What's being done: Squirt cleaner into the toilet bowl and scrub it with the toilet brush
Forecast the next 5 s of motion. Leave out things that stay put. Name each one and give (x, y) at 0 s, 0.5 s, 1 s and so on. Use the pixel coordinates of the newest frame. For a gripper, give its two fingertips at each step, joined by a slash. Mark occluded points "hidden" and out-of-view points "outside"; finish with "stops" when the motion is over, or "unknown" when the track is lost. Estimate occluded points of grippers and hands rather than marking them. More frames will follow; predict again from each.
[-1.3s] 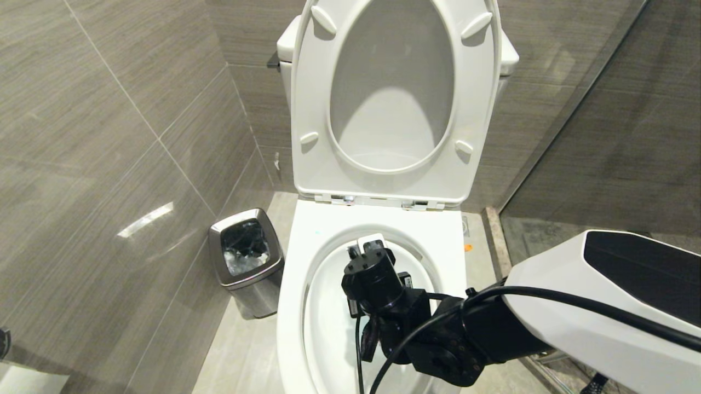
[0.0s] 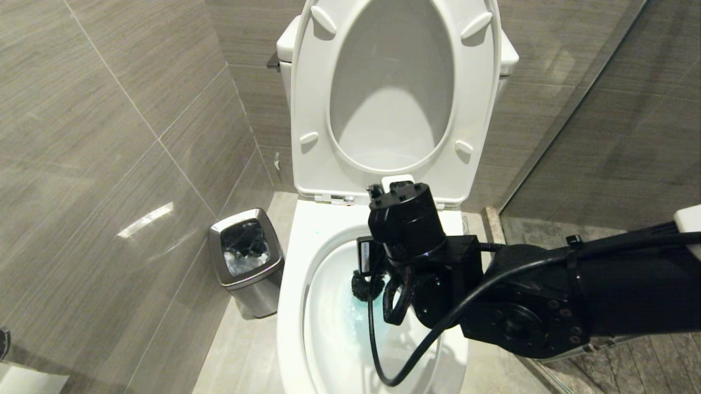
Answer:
white toilet brush with black bristles: (373, 258) (374, 258) (375, 257) (383, 245) (397, 233) (385, 237) (359, 246) (330, 258) (364, 279) (413, 283) (390, 255)
robot's right gripper: (381, 234)/(388, 233) (371, 273)/(378, 272) (369, 272)/(376, 271) (390, 219)/(399, 219) (409, 206)/(418, 206) (389, 212)/(397, 213) (368, 195)/(375, 196) (329, 212)/(336, 213) (349, 274)/(357, 272) (427, 256)/(435, 255) (419, 211)/(426, 211)

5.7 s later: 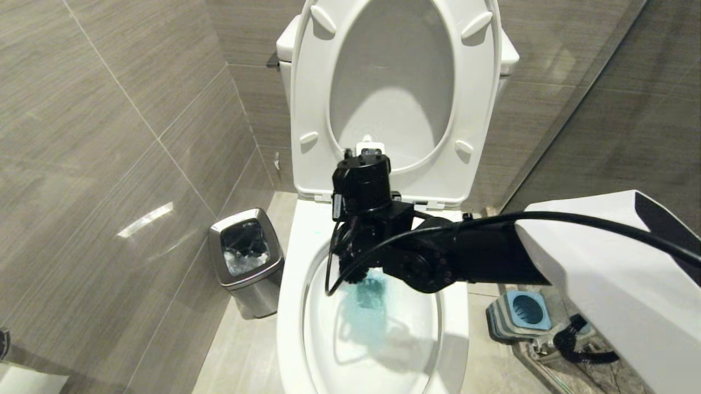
white toilet brush with black bristles: (360, 219) (331, 254) hidden (423, 269) (397, 235) hidden hidden hidden hidden hidden hidden
robot's right gripper: (361, 188)/(368, 189) (327, 226)/(335, 225) (374, 274)/(383, 272) (430, 245)/(438, 244) (410, 210)/(418, 210) (346, 203)/(353, 203) (343, 250)/(351, 249) (387, 251)/(396, 251) (367, 270)/(374, 269) (369, 289)/(376, 288) (376, 240)/(384, 240)

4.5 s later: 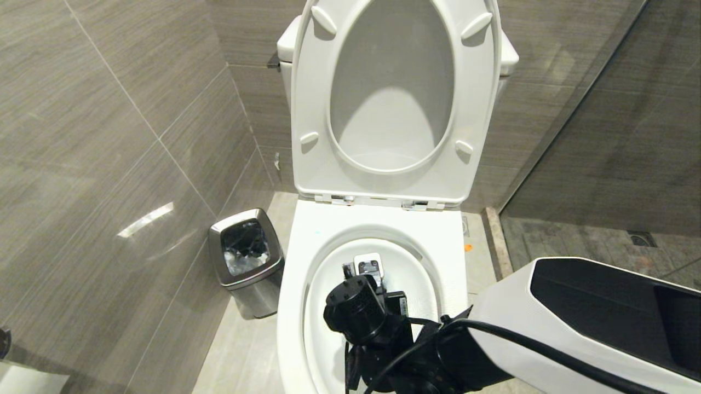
white toilet brush with black bristles: hidden hidden (378, 257) hidden hidden hidden (435, 228) (444, 199) (448, 182) (433, 209) (418, 235)
robot's right gripper: (369, 287)/(376, 287) (378, 236)/(386, 236) (388, 224)/(396, 224) (373, 263)/(380, 263) (371, 279)/(377, 279) (377, 245)/(385, 245) (440, 214)/(450, 213) (462, 172)/(473, 171) (443, 204)/(453, 204) (430, 135)/(441, 136) (426, 202)/(437, 202)

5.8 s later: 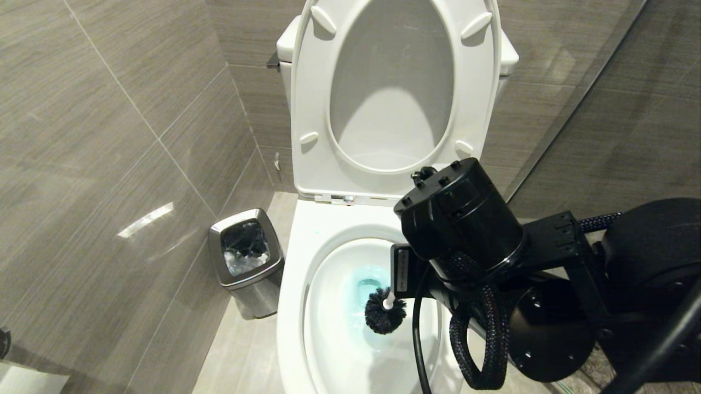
white toilet brush with black bristles: (406, 265) (409, 248) (429, 191) (443, 138) (464, 133) (514, 139) (568, 153) (597, 186) (596, 220) (591, 238) (581, 266)
robot's right gripper: (415, 250)/(424, 249) (415, 243)/(425, 242) (428, 174)/(438, 174) (451, 118)/(462, 119) (474, 116)/(486, 117) (523, 116)/(535, 117) (590, 131)/(602, 132) (615, 171)/(626, 173) (611, 211)/(620, 212) (608, 227)/(617, 228) (598, 260)/(607, 261)

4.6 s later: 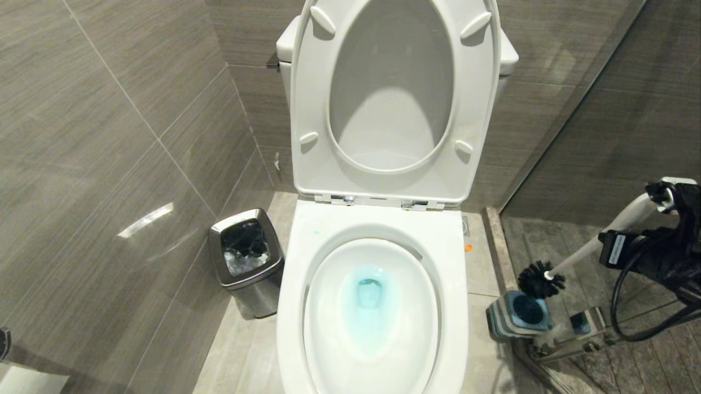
white toilet brush with black bristles: (588, 246) (579, 271) (571, 276) (564, 280) (560, 283) stops
robot's right gripper: (606, 237)/(614, 238) (599, 261)/(607, 262) (595, 265)/(602, 266) (585, 266)/(592, 268) (580, 269)/(588, 270) (575, 275)/(583, 276) (572, 276)/(579, 277) (569, 277)/(576, 278) (558, 274)/(584, 278) (549, 269)/(590, 274) (541, 279)/(590, 283)

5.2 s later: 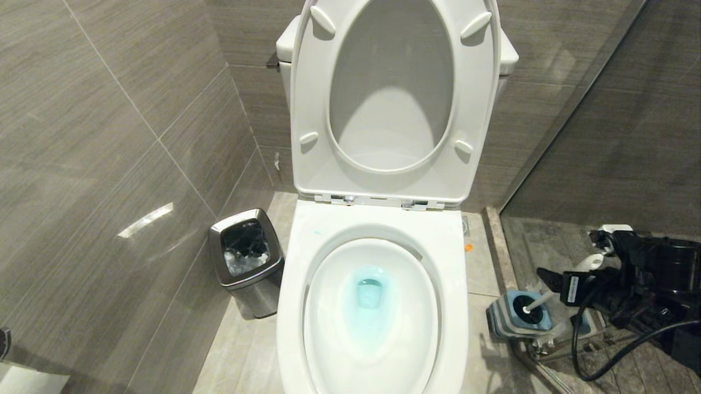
robot's right gripper: (542, 271)/(593, 274) (556, 239)/(604, 239) (586, 225)/(587, 225) (596, 230)/(597, 230) (637, 191)/(638, 191) (675, 195)/(677, 195) (696, 176)/(697, 176) (638, 179)/(639, 179) (606, 161)/(607, 161) (648, 182)/(649, 182) outside

